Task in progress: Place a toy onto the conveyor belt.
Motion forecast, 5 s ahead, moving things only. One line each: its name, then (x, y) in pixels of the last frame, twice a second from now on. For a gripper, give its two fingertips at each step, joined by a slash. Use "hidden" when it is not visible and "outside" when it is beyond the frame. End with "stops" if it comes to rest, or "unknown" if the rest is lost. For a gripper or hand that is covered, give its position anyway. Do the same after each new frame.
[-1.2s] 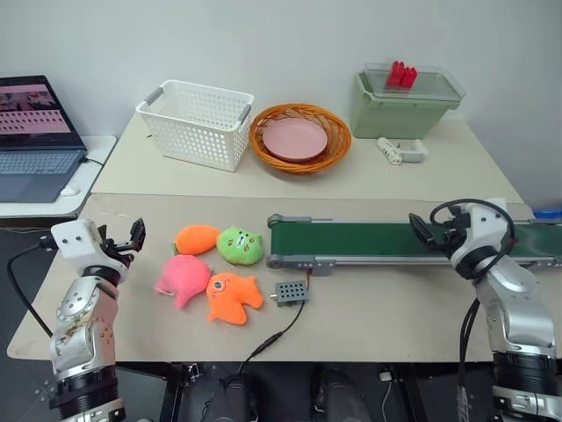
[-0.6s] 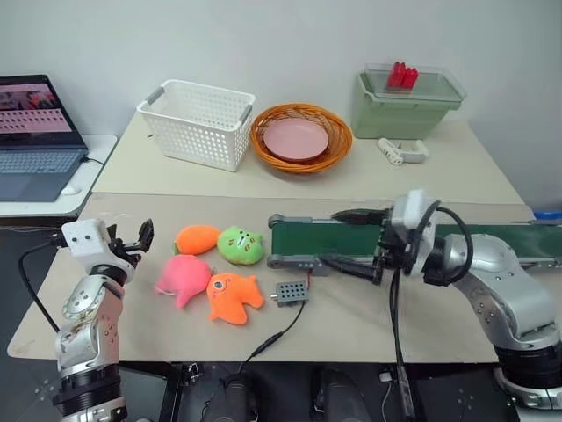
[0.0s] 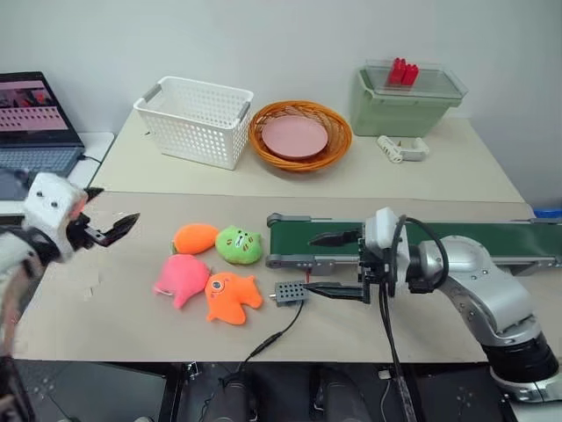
pink plush toy: (183, 280) (183, 280) (183, 280) (183, 280) (188, 275) (185, 263) (175, 247) (164, 230) (224, 218) (282, 209) (308, 216)
left gripper: (104, 189)/(140, 214) (126, 216)/(147, 250) (141, 251)/(157, 282) (156, 286)/(167, 314) (176, 264)/(184, 292) (176, 251)/(185, 274) (164, 245)/(176, 258) (153, 239)/(168, 243) (219, 222)/(236, 222) (285, 211)/(292, 214) (310, 217)/(316, 219)
right gripper: (303, 286)/(308, 243) (301, 283)/(308, 241) (303, 280)/(310, 239) (304, 278)/(311, 237) (307, 274)/(314, 231) (309, 271)/(316, 229) (311, 269)/(320, 228) (313, 266)/(323, 228) (315, 268)/(326, 230) (318, 269)/(330, 232) (319, 266)/(331, 230)

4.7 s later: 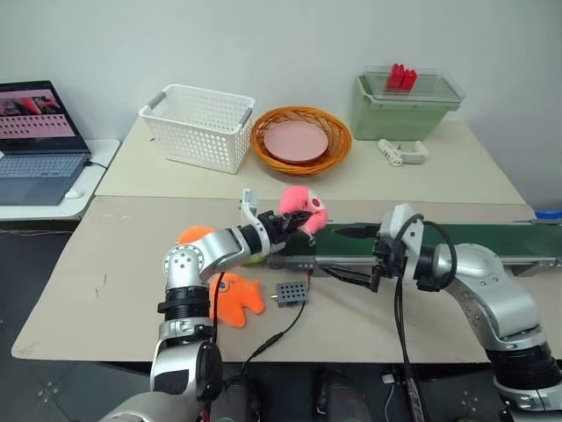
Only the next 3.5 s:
pink plush toy: (303, 210) (311, 220) (303, 225) (309, 224) (340, 225) (381, 225) (425, 228) hidden
left gripper: (305, 212)/(312, 214) (313, 220)/(320, 222) (306, 224)/(312, 228) (319, 215)/(313, 242) (300, 214)/(284, 238) (196, 178)/(224, 189) (76, 218)/(117, 211) (58, 240)/(97, 228)
right gripper: (319, 267)/(332, 230) (319, 266)/(331, 229) (321, 264)/(335, 228) (331, 257)/(346, 223) (333, 254)/(348, 221) (337, 248)/(354, 216) (384, 200)/(421, 184) (411, 196)/(453, 188)

